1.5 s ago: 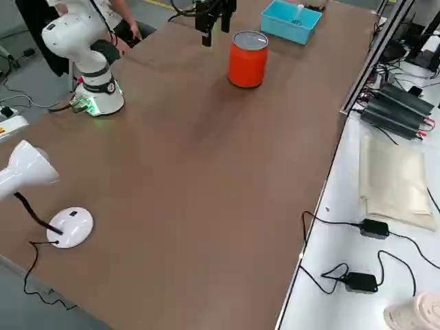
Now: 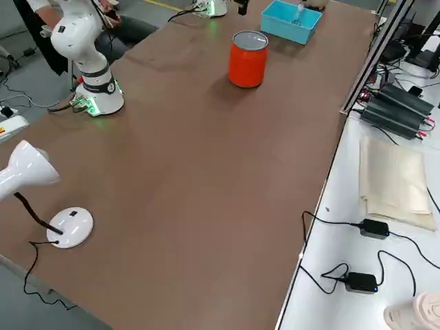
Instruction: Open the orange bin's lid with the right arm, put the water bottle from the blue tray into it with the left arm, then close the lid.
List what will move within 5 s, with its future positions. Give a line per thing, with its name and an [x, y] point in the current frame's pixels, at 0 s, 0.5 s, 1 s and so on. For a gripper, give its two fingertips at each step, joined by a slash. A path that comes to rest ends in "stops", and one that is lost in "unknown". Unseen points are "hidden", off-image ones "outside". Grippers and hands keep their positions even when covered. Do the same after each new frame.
left gripper: [241, 15]/[245, 13] [246, 19]/[249, 17] [250, 23]/[253, 21] [254, 29]/[257, 27] [257, 37]/[259, 35] [259, 35]/[261, 33] [261, 31]/[263, 29] [262, 31]/[264, 29] [263, 34]/[265, 32] stops
right gripper: outside outside [299, 14]/[302, 9] [301, 11]/[303, 6] [303, 6]/[306, 2] outside outside outside outside outside outside

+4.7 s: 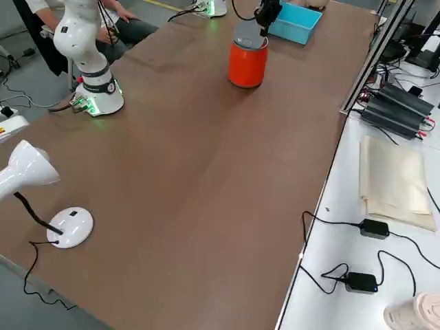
left gripper: [263, 36]/[265, 34] [263, 36]/[265, 34] [261, 34]/[264, 32] [257, 27]/[259, 26] [254, 29]/[256, 27] [252, 33]/[254, 31] [253, 40]/[255, 38] [256, 34]/[259, 32] [260, 25]/[263, 22] [251, 31]/[256, 27] [239, 42]/[246, 36]

